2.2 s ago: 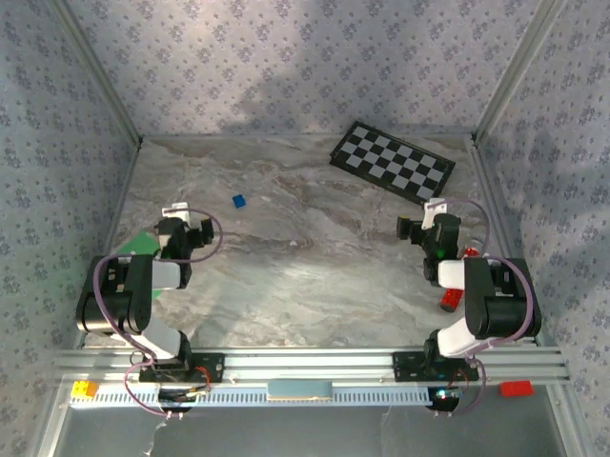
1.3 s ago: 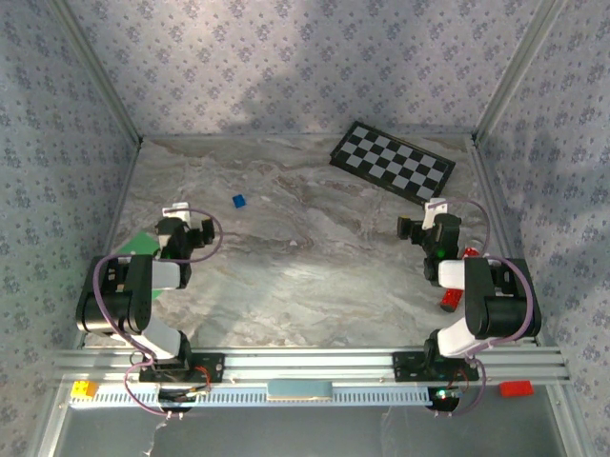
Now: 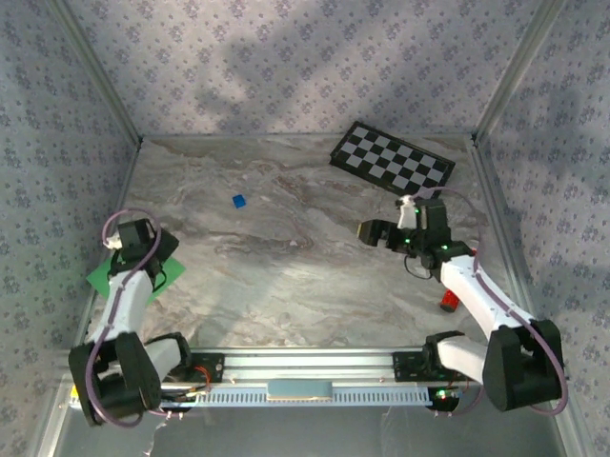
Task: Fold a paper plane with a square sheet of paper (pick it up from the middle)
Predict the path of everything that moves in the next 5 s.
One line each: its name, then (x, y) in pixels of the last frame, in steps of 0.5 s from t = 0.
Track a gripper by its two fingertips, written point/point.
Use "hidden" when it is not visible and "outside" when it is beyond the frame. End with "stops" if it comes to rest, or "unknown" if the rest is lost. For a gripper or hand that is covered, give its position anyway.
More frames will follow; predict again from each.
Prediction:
green paper sheet: (136, 272) (142, 272) (149, 271) (199, 279) (268, 256) (271, 254) (276, 258) (286, 263) (287, 265) stops
robot's left gripper: (142, 268)/(165, 241) (146, 269)/(168, 242) (165, 273)/(186, 248) (223, 283)/(251, 266) (286, 269)/(317, 263) (272, 243)/(304, 239) (272, 255)/(303, 252) (289, 265)/(321, 263) (267, 253)/(300, 250) (266, 258)/(296, 258) (265, 260)/(294, 262)
robot's right gripper: (361, 230)/(386, 235) (337, 241)/(364, 242) (343, 240)/(372, 242) (359, 239)/(389, 245) (375, 241)/(403, 253) (370, 247)/(396, 258) (367, 247)/(393, 258) (370, 248)/(397, 258) (366, 249)/(391, 256) (357, 252)/(384, 259) (356, 254)/(384, 261)

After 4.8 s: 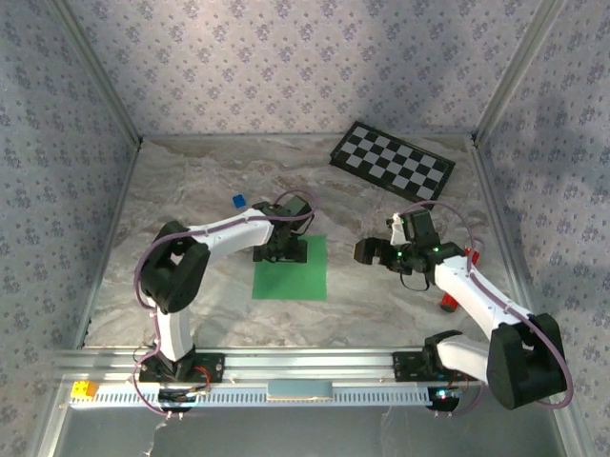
green paper sheet: (290, 268) (290, 268) (290, 268) (290, 268) (290, 268) (297, 264) (306, 256) (323, 230) (334, 247) (332, 252) (328, 251)
robot's left gripper: (267, 258)/(297, 259) (267, 260)/(296, 262) (270, 261)/(299, 262) (274, 262)/(304, 263) (276, 265)/(305, 266) (280, 265)/(304, 265) (297, 251)/(308, 251) (314, 222)/(322, 217) (326, 247)/(334, 243) (316, 254)/(328, 248) (306, 249)/(321, 244)
robot's right gripper: (357, 254)/(384, 261) (356, 254)/(383, 262) (356, 255)/(384, 263) (356, 256)/(384, 263) (356, 255)/(384, 262) (358, 253)/(387, 262) (377, 230)/(406, 245) (387, 212)/(409, 232) (371, 218)/(390, 235) (363, 223)/(382, 238) (356, 226)/(376, 241)

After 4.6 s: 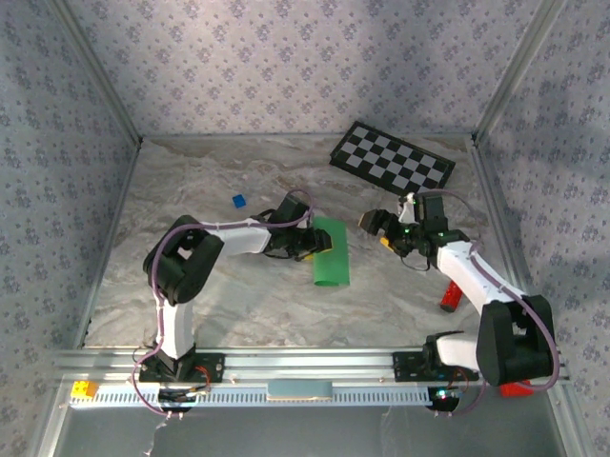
robot's left gripper: (316, 254)/(329, 248) (305, 249)/(318, 245) (303, 248)/(316, 246) (301, 251)/(315, 250) stops
robot's right gripper: (361, 224)/(380, 239) (354, 228)/(374, 242) (350, 229)/(371, 244) (350, 228)/(369, 242) (348, 229)/(369, 243) (350, 230)/(371, 245) stops

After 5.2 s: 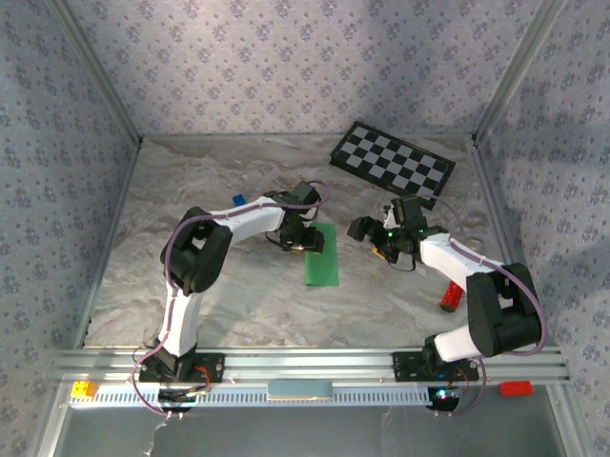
robot's left gripper: (301, 251)/(317, 252) (301, 251)/(317, 252) (301, 251)/(317, 252) (301, 251)/(317, 252) (301, 251)/(317, 252) (301, 251)/(318, 251) (302, 229)/(310, 227) (318, 243)/(318, 243) (311, 258)/(311, 258) (311, 256)/(311, 256) (312, 268)/(312, 268)
robot's right gripper: (350, 234)/(373, 249) (350, 234)/(372, 249) (347, 248)/(347, 248) (334, 252)/(334, 252) stops

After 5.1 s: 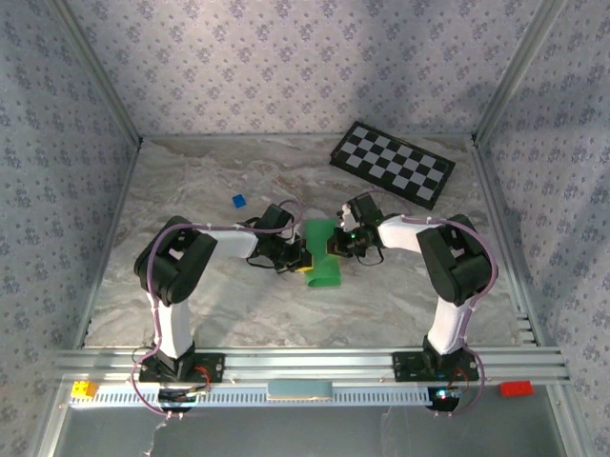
robot's left gripper: (312, 268)/(312, 268) (316, 259)/(316, 259) (314, 276)/(314, 276) (310, 285)/(312, 284) (308, 292)/(309, 292) (312, 250)/(313, 250) (310, 259)/(310, 259) (311, 246)/(313, 246) (309, 248)/(310, 248) (311, 236)/(311, 236) (305, 238)/(306, 238)

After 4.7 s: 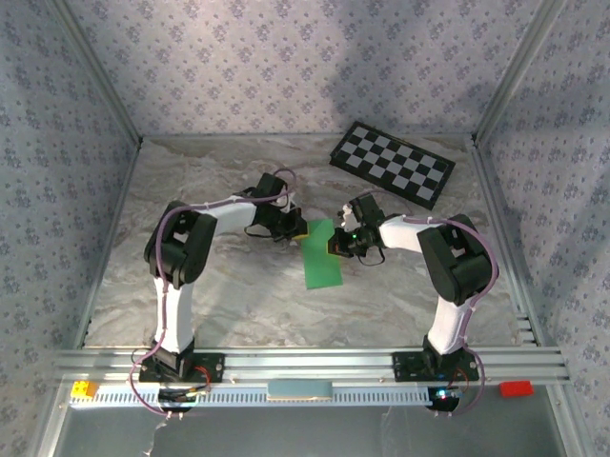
robot's left gripper: (308, 235)/(308, 235) (306, 236)/(306, 236) (310, 232)/(310, 232) (303, 226)/(303, 226) (301, 224)/(301, 224) (301, 211)/(301, 211) (312, 258)/(312, 258) (305, 267)/(305, 267) (319, 272)/(319, 272) (309, 288)/(309, 288) (301, 262)/(301, 262)

